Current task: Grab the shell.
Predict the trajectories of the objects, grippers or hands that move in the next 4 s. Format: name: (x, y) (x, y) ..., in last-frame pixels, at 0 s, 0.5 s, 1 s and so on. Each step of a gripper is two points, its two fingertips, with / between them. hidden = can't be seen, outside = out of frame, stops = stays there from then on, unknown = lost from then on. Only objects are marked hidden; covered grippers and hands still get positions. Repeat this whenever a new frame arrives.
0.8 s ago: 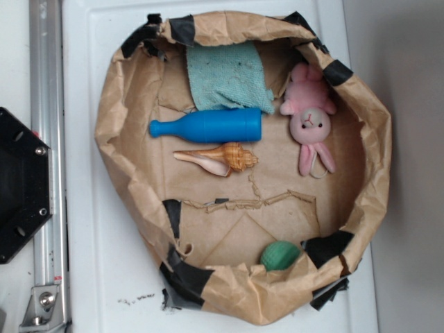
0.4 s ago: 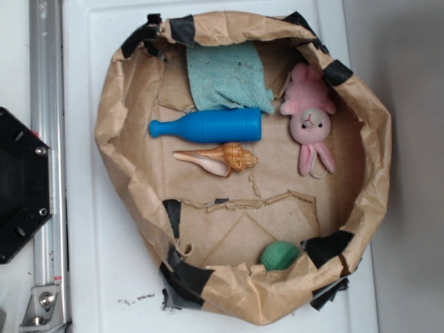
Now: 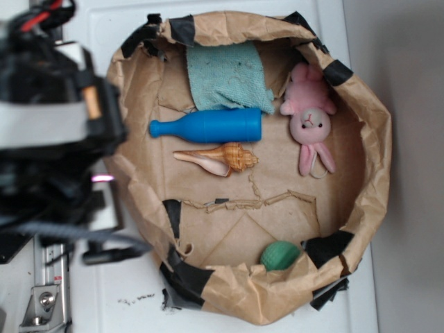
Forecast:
orange spiral seashell: (220, 159) (220, 159) (220, 159) (216, 160) (216, 142) (193, 148) (178, 152) hidden hidden
blue plastic bottle: (212, 126) hidden (212, 126) hidden (205, 108) (195, 96) (188, 93) stops
light teal cloth: (228, 78) (228, 78) (228, 78) (227, 74) (221, 71) (225, 73) (232, 83) stops
black robot gripper: (80, 125)/(80, 180) (187, 125)/(177, 173) (206, 136)/(187, 179) (230, 135)/(210, 178) (221, 117)/(209, 161) (206, 119)/(198, 164) (194, 136)/(190, 167) (205, 132)/(203, 162) (212, 129)/(210, 160)

